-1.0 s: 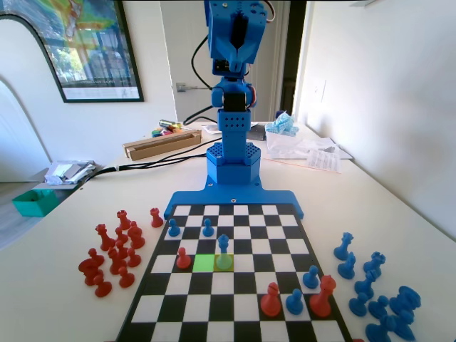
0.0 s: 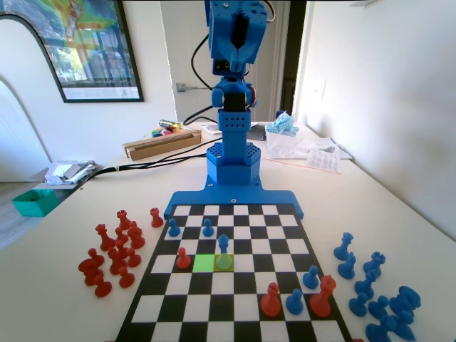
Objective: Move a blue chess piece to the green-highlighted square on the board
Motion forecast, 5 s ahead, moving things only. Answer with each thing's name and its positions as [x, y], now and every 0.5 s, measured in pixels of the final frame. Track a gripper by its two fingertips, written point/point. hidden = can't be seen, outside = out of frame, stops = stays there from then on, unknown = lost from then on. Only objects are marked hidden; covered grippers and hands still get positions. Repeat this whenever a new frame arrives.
blue chess king: [224, 254] [224, 254] [224, 254] [224, 254] [224, 254] [224, 254] [223, 254] [223, 253] [219, 253] [211, 253] [204, 252]
gripper: [231, 85]/[231, 85] [233, 67]/[233, 67] [226, 104]/[227, 104] [214, 195]/[227, 198] [215, 231]/[230, 237] [216, 251]/[231, 257] [221, 261]/[235, 268] [218, 267]/[228, 272] [213, 266]/[217, 267] [193, 266]/[196, 268] [201, 265]/[204, 267]

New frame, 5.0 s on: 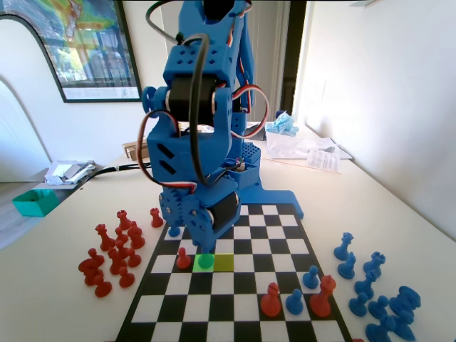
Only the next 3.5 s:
gripper: [201, 265]/[204, 267] [201, 266]/[208, 271] [195, 258]/[207, 266] [197, 158]/[207, 159] [214, 78]/[214, 78] [233, 94]/[233, 94] [230, 87]/[231, 87] [230, 87]/[232, 87]

